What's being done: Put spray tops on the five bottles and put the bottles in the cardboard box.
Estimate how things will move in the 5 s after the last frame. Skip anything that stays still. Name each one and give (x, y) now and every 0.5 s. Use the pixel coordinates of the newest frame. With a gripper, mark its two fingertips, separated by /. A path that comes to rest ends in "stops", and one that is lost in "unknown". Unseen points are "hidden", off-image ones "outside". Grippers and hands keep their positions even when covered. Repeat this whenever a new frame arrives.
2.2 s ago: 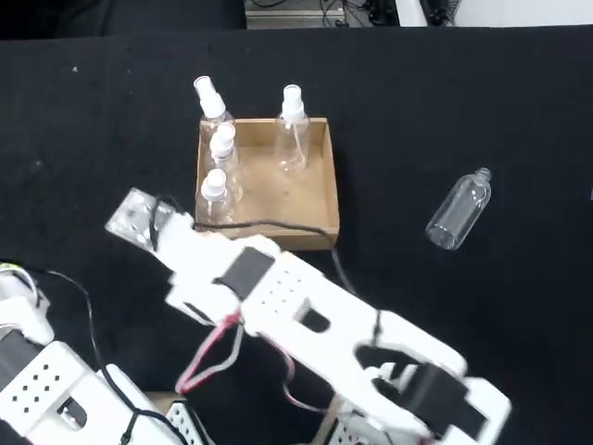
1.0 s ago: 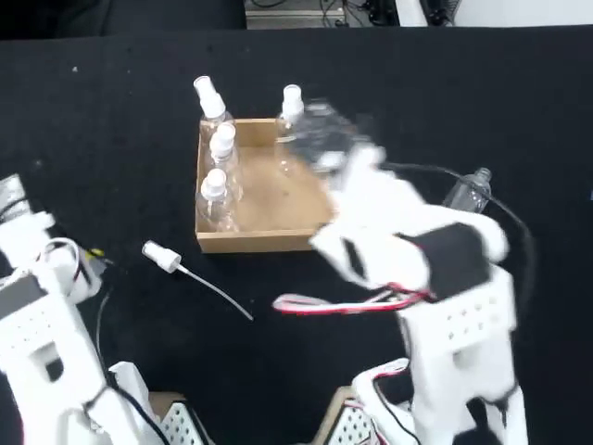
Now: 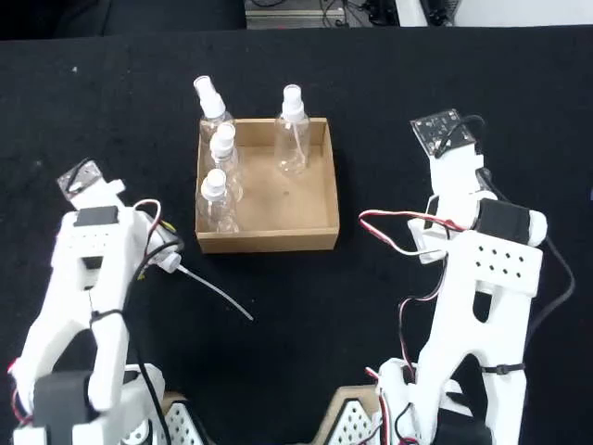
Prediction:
white spray top with tube: (183, 269) (168, 278) (147, 279) (101, 246) (100, 246) (100, 246) (100, 246) (90, 231) (72, 211) (57, 168) (120, 117)
clear plastic bottle: hidden hidden hidden (459, 210) (459, 210) (458, 208) (464, 200) hidden (489, 135) (439, 150) (365, 189)
left gripper: (139, 260)/(173, 232) (147, 255)/(152, 255) (141, 246)/(130, 262) (82, 213)/(102, 200) (82, 213)/(101, 200) (82, 213)/(101, 200) (82, 213)/(101, 200) (70, 195)/(90, 182) (39, 166)/(63, 153) (14, 122)/(47, 111) (79, 80)/(123, 70)
right gripper: (443, 214)/(465, 216) (444, 219)/(469, 221) (446, 220)/(476, 223) (449, 206)/(491, 211) (452, 189)/(497, 204) (448, 190)/(491, 208) (452, 186)/(488, 201) (484, 159)/(518, 173) (484, 120)/(526, 130) (414, 137)/(467, 136) (334, 184)/(386, 170)

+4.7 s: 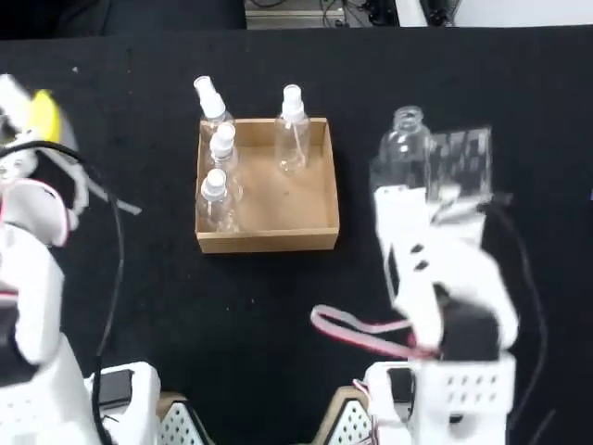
white spray top with tube: (52, 144) (165, 100) (267, 92) (293, 79) (305, 98) (308, 167) (396, 161) (494, 143) (552, 140) (557, 161) (559, 173)
clear plastic bottle: (406, 159) (337, 208) (321, 219) (321, 219) (321, 219) (320, 220) (392, 206) (478, 187) (530, 182) (536, 197) (537, 206)
left gripper: (7, 100)/(44, 91) (126, 67)/(175, 57) (244, 57)/(291, 60) (275, 39)/(322, 45) (291, 65)/(334, 74) (292, 103)/(347, 126) (135, 135)/(190, 133) (113, 174)/(144, 169) (127, 199)/(140, 197) stops
right gripper: (375, 159)/(432, 153) (307, 201)/(356, 182) (291, 211)/(339, 189) (290, 211)/(338, 190) (290, 211)/(338, 190) (290, 213)/(337, 192) (363, 189)/(422, 182) (452, 168)/(510, 175) (506, 159)/(562, 174) (516, 171)/(566, 189) (521, 179)/(567, 199)

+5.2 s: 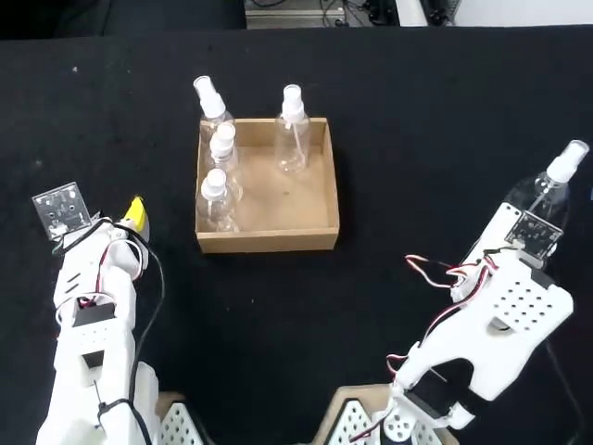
white spray top with tube: (558, 175) (570, 179) (576, 185) (576, 186) (576, 186) (576, 186) (576, 186) (576, 186) (573, 182) stops
clear plastic bottle: (537, 208) (549, 209) stops
right gripper: (520, 180)/(567, 201) (532, 181)/(584, 203) (536, 182)/(591, 220) (540, 177)/(591, 216) (538, 175)/(591, 212) (538, 175)/(591, 212) (538, 174)/(591, 211) (541, 170)/(591, 208) (543, 168)/(591, 199) stops

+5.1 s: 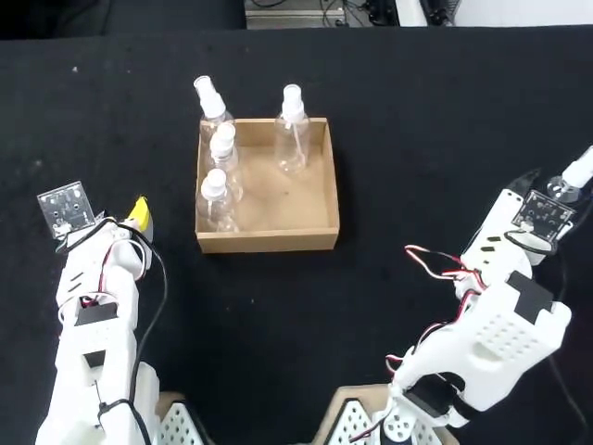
white spray top with tube: (572, 178) (571, 178) (570, 178) (573, 180) (540, 174) (449, 151) (357, 128) (330, 140) (304, 152) (287, 162) (287, 158)
clear plastic bottle: (550, 207) (550, 207) (549, 206) (552, 208) (523, 204) (440, 186) (356, 168) (331, 177) (307, 186) (293, 196) (290, 190)
right gripper: (542, 168)/(591, 195) (540, 171)/(591, 197) (539, 172)/(589, 198) (542, 176)/(590, 200) (510, 175)/(557, 191) (420, 160)/(470, 162) (329, 145)/(384, 133) (305, 159)/(353, 146) (282, 172)/(322, 159) (267, 183)/(307, 167) (264, 171)/(303, 156)

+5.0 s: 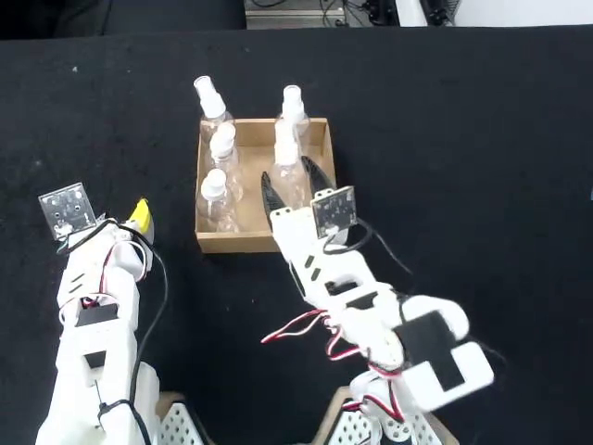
right gripper: (264, 171)/(303, 156) (265, 172)/(303, 157) (265, 175)/(303, 160) (266, 176)/(311, 160) (268, 176)/(320, 159) (269, 177)/(330, 159) (270, 176)/(332, 158) (270, 175)/(344, 158) (306, 168)/(383, 157) (352, 159)/(427, 155) (391, 161)/(460, 164)

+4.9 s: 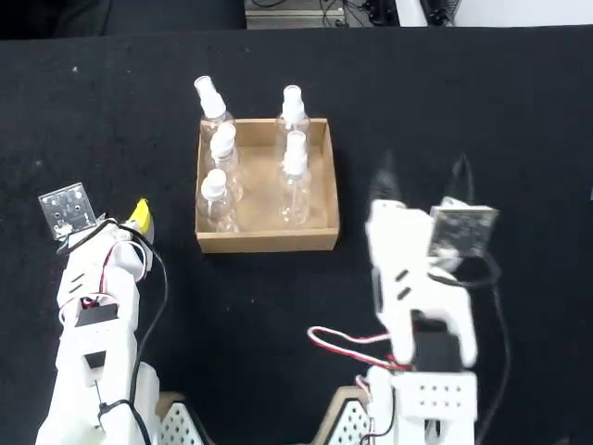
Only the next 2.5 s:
left gripper: (135, 200)/(145, 198) (139, 232)/(148, 230) (142, 264)/(152, 263) (140, 297)/(149, 296) (134, 303)/(143, 302) (136, 302)/(146, 301)
right gripper: (389, 151)/(462, 154) (401, 202)/(451, 204) (412, 253)/(439, 254) (419, 284)/(431, 284) (414, 282)/(425, 282) (412, 282)/(423, 282)

